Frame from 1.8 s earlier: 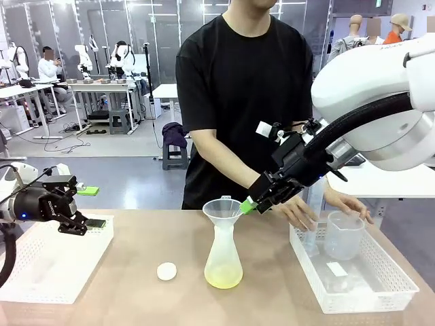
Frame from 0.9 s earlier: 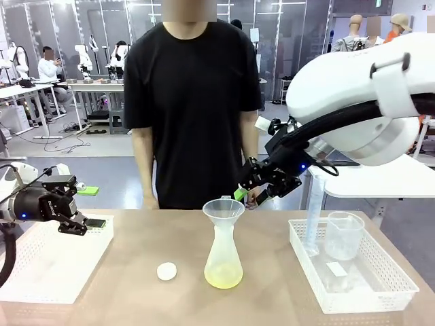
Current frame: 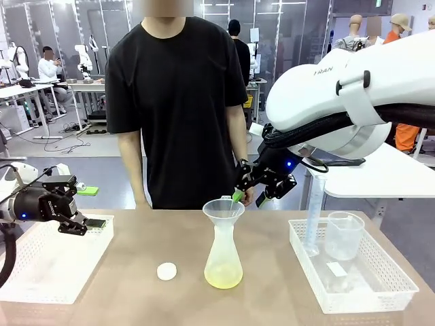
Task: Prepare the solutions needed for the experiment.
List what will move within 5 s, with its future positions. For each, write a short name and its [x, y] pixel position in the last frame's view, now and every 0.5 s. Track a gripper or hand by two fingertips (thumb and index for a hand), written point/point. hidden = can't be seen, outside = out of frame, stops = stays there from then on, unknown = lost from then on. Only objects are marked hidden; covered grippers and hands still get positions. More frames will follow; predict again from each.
clear plastic funnel: [224, 219] [224, 219] [224, 219] [224, 218] [224, 218] [221, 217] [218, 208] [220, 191] [225, 182] [246, 178] [303, 173]
hand on the left: [151, 215]/[146, 224] [161, 215]/[156, 224] [173, 215]/[168, 224] [173, 215]/[168, 224] [169, 215]/[164, 224] stops
hand on the right: [243, 201]/[245, 206] [248, 205]/[249, 211] [257, 207]/[260, 213] [260, 207]/[262, 213] [257, 206]/[259, 213] [255, 207]/[258, 213] [255, 207]/[258, 213] [255, 208]/[258, 214] [254, 208]/[258, 214] [254, 208]/[258, 213] [248, 197]/[252, 203]
robot's right gripper: [256, 205]/[234, 199] [253, 214]/[232, 208] [248, 218]/[228, 211] [240, 219]/[233, 217] [236, 219]/[235, 219] [234, 219]/[233, 219] [230, 210]/[229, 209] [232, 192]/[231, 192] [234, 185]/[233, 185] [253, 181]/[252, 180] [318, 176]/[317, 176]

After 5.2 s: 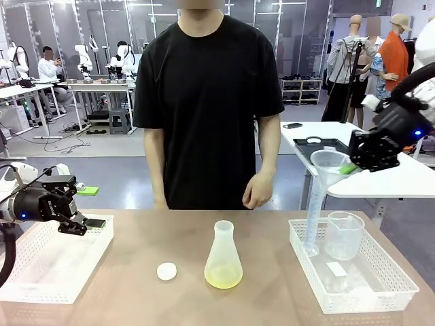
clear plastic funnel: [330, 172] [345, 175] [353, 196] [348, 217] [343, 238] [340, 251] [338, 262] [335, 273] stops
conical flask with yellow liquid: [224, 257] [224, 257] [224, 257] [219, 244] [214, 230] [215, 221] [216, 212] [217, 204] stops
white screw cap: [167, 271] [167, 271] [167, 271] [167, 271] [167, 271] [180, 242] [197, 206] [213, 170] [212, 172] [212, 173] [214, 174]
hand on the left: [168, 215]/[163, 224] [162, 211]/[158, 219] [164, 211]/[159, 219] [164, 211]/[159, 220] [164, 211]/[160, 220] [177, 199]/[175, 204] [192, 184]/[194, 184] [208, 169]/[213, 164] [214, 168]/[215, 168] [214, 165]/[209, 169] [206, 162]/[207, 167]
hand on the right: [244, 202]/[249, 208] [220, 221]/[235, 243] [216, 230]/[227, 244] [216, 214]/[219, 229] [215, 198]/[211, 215] [215, 189]/[212, 205] [214, 183]/[215, 196] [214, 177]/[218, 187] [211, 176]/[210, 187] [211, 177]/[211, 187] [212, 177]/[214, 188]
robot's right gripper: [342, 174]/[341, 174] [358, 176]/[357, 175] [365, 196]/[364, 195] [367, 229]/[366, 228] [361, 241]/[360, 240] [366, 255]/[358, 252] [367, 257]/[355, 252] [368, 257]/[355, 252] [368, 257]/[355, 252] [354, 240]/[343, 232] [336, 214]/[331, 199]

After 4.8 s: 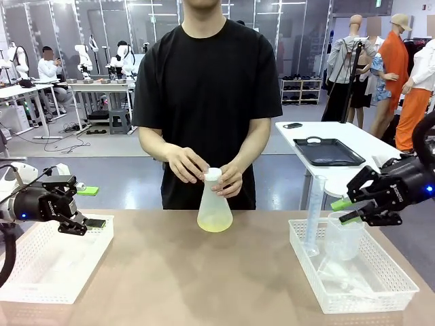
clear plastic funnel: [335, 273] [335, 273] [335, 273] [335, 273] [335, 273] [335, 273] [335, 273] [335, 273] [335, 273] [335, 273] [330, 254]
conical flask with yellow liquid: [215, 203] [216, 204] [213, 202] [209, 221] [198, 249] [196, 254] stops
white screw cap: [213, 174] [216, 175] [212, 175] [203, 192] [198, 219] [196, 224] stops
white perforated basket: [351, 266] [351, 266] [351, 266] [351, 266] [351, 266] [351, 266] [351, 266] [351, 266] [351, 266] [351, 266] [345, 247]
clear plastic beaker: [344, 236] [344, 236] [344, 236] [344, 236] [344, 236] [344, 236] [344, 236] [344, 236] [344, 236] [344, 236] [338, 220]
clear graduated cylinder: [314, 217] [314, 217] [314, 217] [314, 217] [314, 217] [314, 217] [314, 217] [314, 217] [314, 217] [314, 217] [310, 201]
hand on the left: [201, 168]/[208, 170] [214, 152]/[207, 162] [209, 172]/[218, 171] [202, 185]/[205, 191] [202, 212]/[202, 219] [188, 206]/[186, 212] [175, 195]/[174, 198] [191, 192]/[190, 195] [231, 200]/[231, 205] [292, 230]/[293, 240] [307, 227]/[308, 237]
hand on the right: [211, 177]/[213, 187] [213, 177]/[217, 190] [210, 178]/[211, 188] [214, 187]/[228, 200] [250, 193]/[254, 199] [251, 198]/[253, 202] [245, 201]/[247, 206] [248, 197]/[251, 202] [261, 191]/[264, 196] [276, 192]/[280, 197] [286, 184]/[290, 191]
robot's left gripper: [99, 193]/[106, 223] [99, 193]/[106, 223] [99, 193]/[106, 223] [99, 193]/[106, 223] [99, 193]/[106, 223] [99, 193]/[106, 223] [107, 186]/[114, 215] [141, 181]/[146, 201] [160, 180]/[167, 189] [159, 180]/[166, 190] [169, 185]/[175, 190]
robot's right gripper: [341, 223]/[334, 210] [327, 205]/[326, 190] [321, 211]/[322, 196] stops

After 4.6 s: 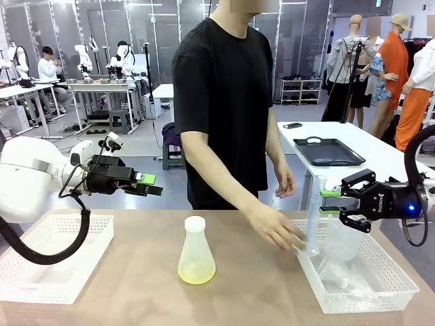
clear plastic funnel: [335, 273] [329, 249] [323, 225] [317, 195] [318, 155] [323, 145] [325, 148] stops
white perforated basket: [351, 266] [343, 242] [334, 217] [325, 187] [319, 151] [322, 142] [325, 144] [326, 147] stops
clear plastic beaker: [344, 236] [337, 216] [330, 196] [323, 171] [318, 139] [321, 132] [324, 136] stops
clear graduated cylinder: [314, 217] [309, 197] [304, 178] [299, 155] [299, 127] [306, 121] [309, 125] [311, 128] stops
hand on the left: [304, 236]/[305, 247] [308, 225]/[308, 235] [313, 214]/[312, 223] [318, 194]/[315, 203] [321, 156]/[319, 164] [325, 146]/[323, 152] [328, 147]/[325, 154] [328, 149]/[325, 158] [329, 149]/[326, 158] [330, 149]/[327, 158] [333, 149]/[329, 157]
hand on the right: [279, 192]/[283, 197] [287, 182]/[292, 189] [295, 172]/[301, 181] [302, 157]/[307, 167] [301, 130]/[303, 137] [305, 123]/[305, 128] [308, 126]/[307, 131] [309, 129]/[307, 135] stops
robot's left gripper: [159, 180]/[166, 189] [178, 189]/[183, 191] [186, 205]/[193, 191] [187, 215]/[194, 196] [186, 217]/[194, 198] [187, 232]/[196, 213] [190, 241]/[202, 220] [192, 248]/[205, 227] [198, 250]/[212, 230] [206, 251]/[219, 234] [211, 244]/[218, 235]

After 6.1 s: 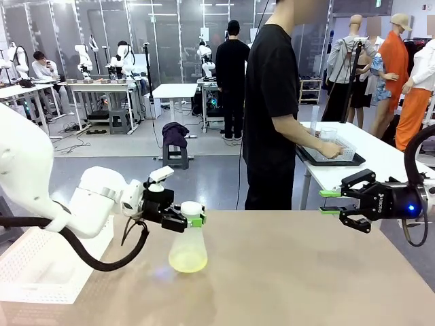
conical flask with yellow liquid: [189, 241] [151, 210] [84, 201] [56, 213] [44, 228] [54, 239] [64, 247] stops
white screw cap: [192, 209] [151, 176] [79, 168] [47, 181] [33, 197] [45, 208] [58, 218] stops
robot's left gripper: [213, 224]/[216, 221] [175, 189]/[178, 185] [99, 178]/[102, 174] [54, 196]/[57, 191] [57, 207]/[60, 202] [68, 219]/[72, 214] [81, 232]/[84, 227] [74, 239]/[84, 224] [58, 248]/[72, 227] [47, 249]/[61, 227] [49, 249]/[63, 227]

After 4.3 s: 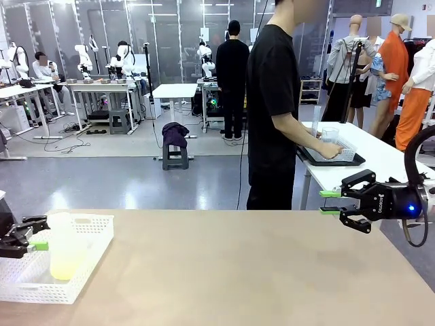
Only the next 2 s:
robot's left gripper: [49, 248]/[63, 227] [49, 249]/[63, 227] [48, 248]/[62, 227] outside/[11, 218] outside

